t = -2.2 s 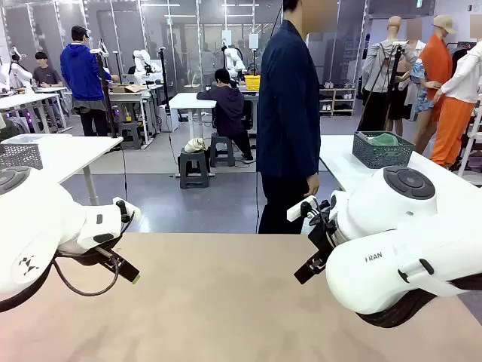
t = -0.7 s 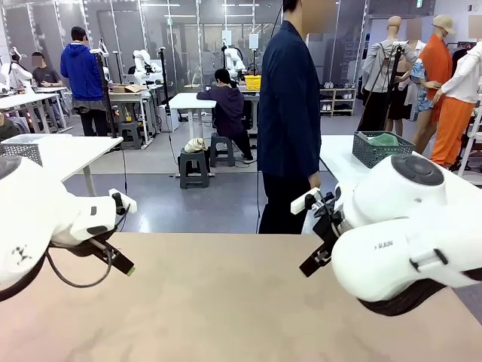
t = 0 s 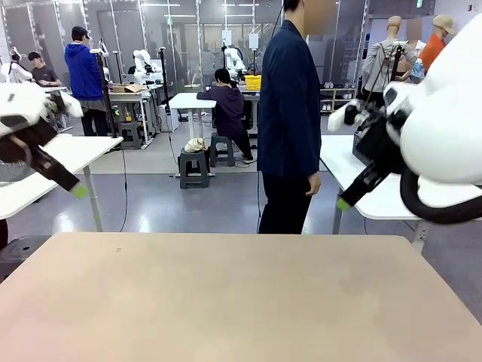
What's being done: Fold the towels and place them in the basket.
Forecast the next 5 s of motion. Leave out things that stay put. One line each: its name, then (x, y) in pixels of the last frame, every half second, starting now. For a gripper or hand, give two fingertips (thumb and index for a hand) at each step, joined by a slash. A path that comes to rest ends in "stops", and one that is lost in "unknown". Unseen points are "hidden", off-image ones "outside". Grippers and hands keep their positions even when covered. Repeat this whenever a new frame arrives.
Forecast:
dark grey plastic basket: (383, 150) (383, 150) (383, 150) (383, 150) (383, 150) (374, 148) (361, 144) (347, 140) (373, 109) (374, 106) (379, 94)
green towel: hidden (382, 143) (382, 143) (382, 143) (382, 143) (374, 141) (361, 138) (347, 134) (364, 105) (355, 130) (350, 143)
hand on the left: (316, 191)/(307, 195) (316, 191)/(307, 195) (316, 191)/(307, 195) (316, 190)/(307, 195) (337, 166)/(333, 172) (352, 145)/(353, 153) (355, 137)/(357, 146) (357, 130)/(360, 140) (376, 103)/(380, 109) (378, 101)/(383, 107) (380, 88)/(385, 94)
robot's left gripper: (82, 192)/(61, 175) (49, 145)/(33, 131) (22, 106)/(6, 94) outside outside outside stops
robot's right gripper: (367, 182)/(343, 203) (396, 125)/(371, 145) (435, 88)/(407, 107) (464, 65)/(434, 84) (476, 65)/(448, 81) (475, 68)/(452, 81) (479, 71)/(457, 83) stops

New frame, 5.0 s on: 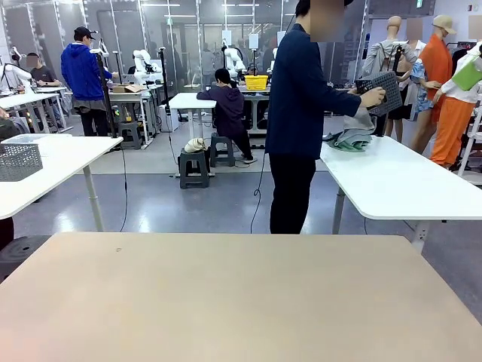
light blue towel: (360, 121) (360, 130) (360, 132) (360, 132) (360, 132) (360, 132) (360, 132) (360, 132) (360, 132) (358, 118) (334, 128)
dark grey plastic basket: (379, 94) (367, 115) (349, 147) (375, 161) (411, 171) (447, 181) stops
hand on the left: (380, 88)/(385, 94) (364, 105)/(370, 110) (335, 137)/(337, 145) (331, 160)/(330, 168) (334, 180)/(330, 189) (337, 201)/(331, 209) (327, 205)/(320, 212) (318, 209)/(310, 216) (311, 206)/(302, 213) (310, 184)/(304, 190) (320, 150)/(316, 158)
hand on the right: (356, 90)/(361, 90) (352, 101)/(357, 103) (349, 128)/(357, 130) (365, 142)/(378, 140) (385, 151)/(403, 146) (406, 160)/(429, 152) (379, 152)/(396, 146) (352, 145)/(364, 141) (334, 139)/(341, 136) (349, 110)/(355, 102) (331, 105)/(336, 103)

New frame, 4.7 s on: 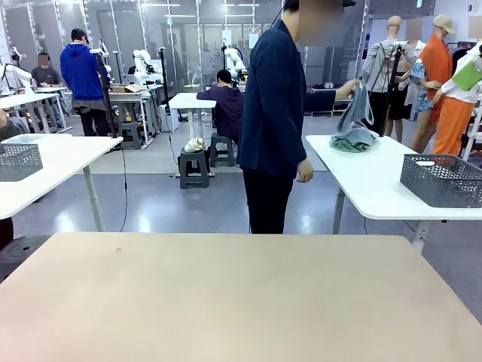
light blue towel: (356, 109) (319, 141) (263, 170) (230, 193) (224, 182) (217, 229) (208, 310) (210, 304) stops
hand on the left: (311, 176)/(305, 182) (325, 134)/(324, 143) (250, 160)/(250, 169) (199, 175)/(200, 184) (168, 137)/(168, 148) (153, 153)/(149, 166) (165, 258)/(160, 270) (168, 250)/(164, 261) (173, 235)/(170, 243) (183, 223)/(180, 229) (215, 221)/(213, 228)
hand on the right: (354, 90)/(359, 82) (316, 115)/(322, 116) (281, 139)/(284, 144) (260, 162)/(263, 166) (272, 133)/(275, 139) (287, 149)/(291, 158) (269, 260)/(273, 266) (271, 251)/(275, 255) (277, 226)/(281, 230) (281, 203)/(286, 208) (284, 188)/(287, 194)
robot's left gripper: outside outside outside outside outside outside outside outside outside outside (77, 138)/(84, 113)
robot's right gripper: (479, 71)/(457, 84) (479, 71)/(457, 84) (479, 71)/(457, 84) (479, 71)/(457, 84) (479, 71)/(457, 84) (479, 71)/(457, 84) (479, 71)/(457, 84) (479, 71)/(457, 84) (479, 71)/(457, 84) (456, 79)/(436, 94) (343, 123)/(334, 148)

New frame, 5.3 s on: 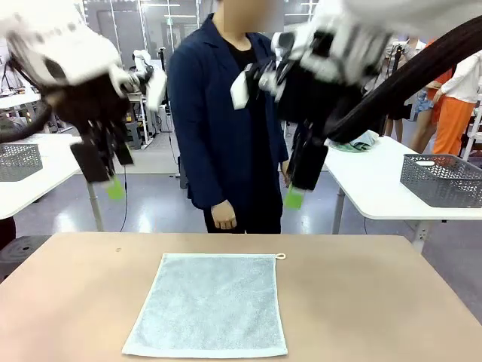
grey towel: (355, 137) hidden hidden hidden hidden (348, 106) (331, 142) (330, 157) (330, 172) (340, 160) (364, 148)
hand on the left: (234, 219)/(233, 228) outside outside outside outside outside (343, 116)/(342, 126) (353, 132)/(350, 141) (364, 147)/(358, 156) (374, 132)/(373, 142) (378, 129)/(378, 139)
hand on the right: (285, 179)/(288, 186) (317, 154)/(322, 156) (349, 128)/(355, 127) (345, 114)/(352, 110) (342, 100)/(349, 93) (339, 85)/(346, 76) (335, 109)/(343, 107) outside outside (348, 114)/(355, 117) (351, 116)/(358, 118)
robot's left gripper: (119, 192)/(131, 164) (120, 235)/(138, 206) (112, 245)/(133, 216) (112, 245)/(133, 215) (114, 278)/(134, 246) (116, 326)/(133, 288) (126, 342)/(140, 304) (129, 360)/(143, 323) (127, 360)/(141, 325) outside/(140, 329) outside/(140, 334)
robot's right gripper: (293, 175)/(291, 204) (291, 220)/(297, 249) (292, 230)/(302, 259) (293, 228)/(302, 257) (285, 258)/(292, 292) (285, 294)/(288, 333) (275, 322)/(275, 360) (273, 333)/outside (277, 337)/outside (278, 338)/outside (278, 341)/outside

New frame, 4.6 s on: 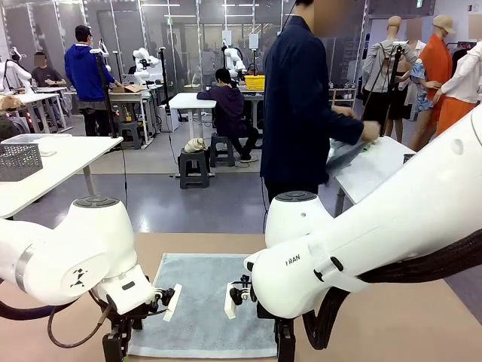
light blue towel: (210, 305) (210, 305) (210, 305) (210, 305) (210, 305) (210, 296) (209, 286) (210, 279) (213, 272) stops
grey towel: (343, 157) (370, 146) (369, 153) (355, 164) (356, 161) (357, 162) hidden hidden hidden hidden hidden
hand on the left: (376, 127)/(376, 138) (378, 130)/(379, 140) (361, 146)/(358, 155) (344, 158)/(338, 167) (371, 150)/(367, 159) (384, 152)/(380, 162) (385, 156)/(384, 165) outside outside outside outside
robot's left gripper: outside/(140, 330) outside/(140, 333) (132, 355)/(139, 338) (137, 345)/(137, 343) (137, 344)/(138, 342) (137, 328)/(138, 327) (139, 293)/(140, 291) (149, 258)/(149, 256) (157, 244)/(157, 243) (157, 250)/(157, 249) (157, 255)/(158, 249)
robot's right gripper: (278, 338)/outside (278, 342)/outside (277, 350)/outside (278, 355)/(278, 356) (277, 353)/(278, 355) (276, 341)/(276, 343) (277, 297)/(277, 299) (276, 267)/(276, 268) (277, 249)/(277, 250) (271, 254)/(271, 255) (269, 254)/(269, 259)

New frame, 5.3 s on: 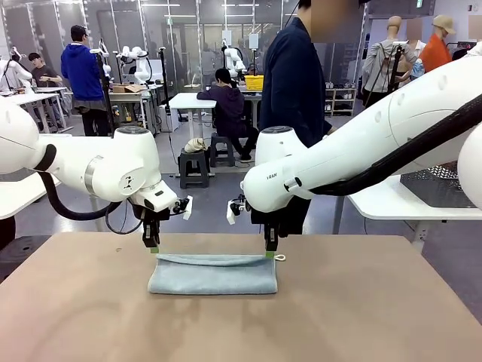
grey towel: hidden hidden (359, 162) (359, 162) hidden hidden hidden hidden hidden hidden (393, 196)
hand on the left: outside outside (328, 173)/(322, 181) (326, 173)/(319, 183) outside outside outside outside outside outside (395, 200)/(391, 207)
robot's left gripper: (155, 253)/(157, 241) (154, 238)/(155, 225) (124, 231)/(129, 218) (92, 234)/(100, 219) (79, 243)/(88, 228) (66, 242)/(84, 220) (66, 244)/(83, 221) (67, 243)/(84, 221) (67, 243)/(84, 221) (72, 239)/(88, 219) (74, 236)/(90, 217)
robot's right gripper: (269, 247)/(269, 258) (271, 234)/(271, 247) (279, 231)/(271, 241) (264, 235)/(246, 235) (263, 240)/(244, 235) (275, 243)/(244, 230) (280, 248)/(246, 226) (280, 249)/(246, 227) (286, 262)/(252, 242) (288, 270)/(255, 254) (288, 270)/(256, 258)

